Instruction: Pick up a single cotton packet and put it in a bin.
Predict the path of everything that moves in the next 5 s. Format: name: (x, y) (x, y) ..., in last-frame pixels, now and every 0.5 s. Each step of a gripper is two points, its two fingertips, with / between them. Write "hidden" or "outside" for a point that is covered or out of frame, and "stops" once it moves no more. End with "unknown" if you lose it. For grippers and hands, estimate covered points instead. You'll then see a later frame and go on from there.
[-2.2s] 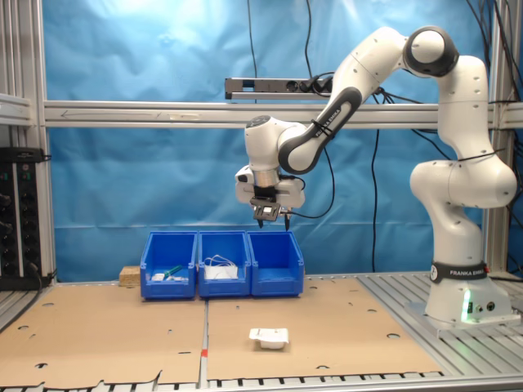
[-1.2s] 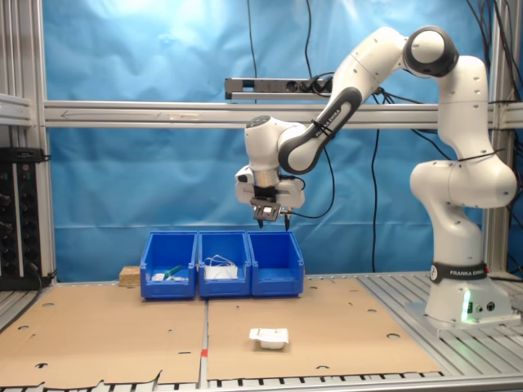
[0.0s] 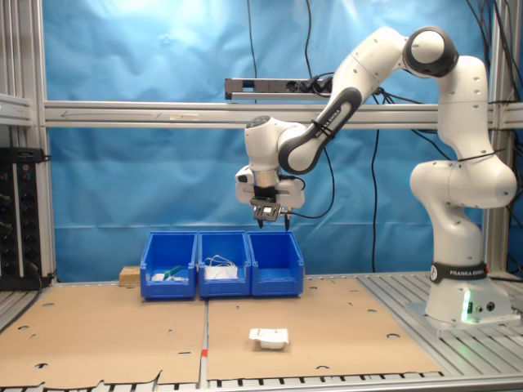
gripper: (262, 226)/(287, 229) (260, 225)/(285, 228) (242, 209)/(268, 215) (227, 190)/(257, 198) (235, 187)/(269, 194) (245, 196)/(279, 200) (252, 205)/(287, 208) (252, 208)/(289, 211) (251, 214)/(287, 217) (248, 221)/(285, 223) (251, 237)/(288, 238)

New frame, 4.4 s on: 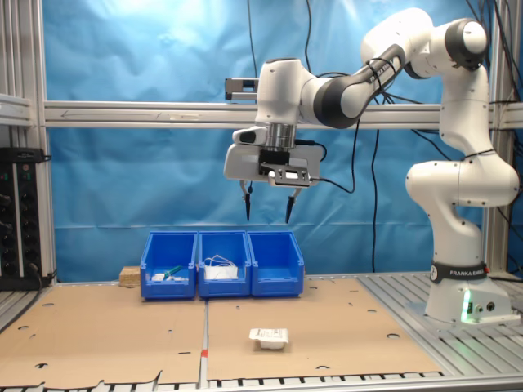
gripper: (248, 219)/(285, 222) (250, 232)/(287, 234) (251, 254)/(288, 254) (257, 276)/(293, 275) (254, 297)/(290, 296) (237, 306)/(274, 308) (233, 315)/(270, 318) (247, 324)/(284, 326) (259, 329)/(295, 329) (254, 332)/(290, 333) (250, 336)/(285, 337)

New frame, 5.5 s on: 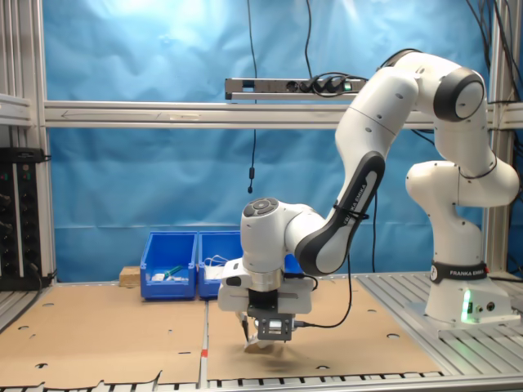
gripper: (250, 338)/(285, 340) (247, 337)/(282, 338) (246, 336)/(281, 338) (242, 335)/(277, 338) (241, 335)/(277, 338) (241, 335)/(277, 337) (242, 335)/(277, 337) (243, 335)/(278, 337) (248, 336)/(274, 337) (257, 336)/(264, 336) (259, 336)/(262, 336)

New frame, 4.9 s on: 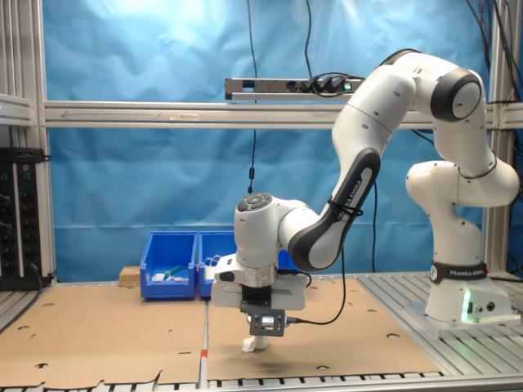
white cotton packet: (257, 340) (257, 337) (257, 313) (258, 284) (258, 252) (262, 239) (268, 231) (273, 222) (274, 221) stops
gripper: (259, 336)/(262, 336) (258, 332)/(262, 332) (256, 313)/(259, 313) (256, 282)/(260, 283) (257, 249)/(261, 249) (256, 233)/(260, 233) (267, 226)/(270, 226) (272, 219)/(275, 219) (275, 217)/(278, 217) stops

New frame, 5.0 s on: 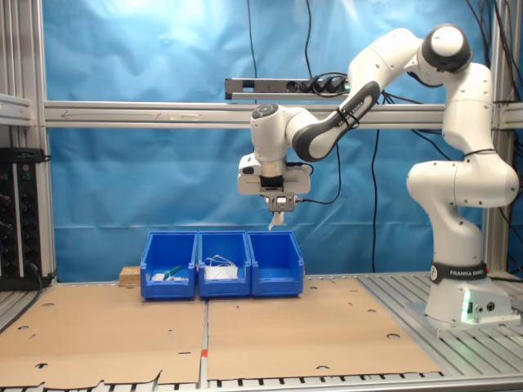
white cotton packet: (277, 218) (276, 217) (278, 217) (281, 217) (281, 216) (279, 215) (278, 214) (278, 214) (279, 240) (281, 274) (281, 274)
gripper: (275, 215)/(278, 215) (275, 215)/(278, 215) (276, 214)/(279, 214) (280, 214)/(283, 213) (279, 213)/(282, 213) (277, 210)/(280, 210) (276, 210)/(279, 210) (276, 210)/(279, 210) (271, 210)/(285, 210) (264, 210)/(291, 210) (264, 210)/(291, 210)

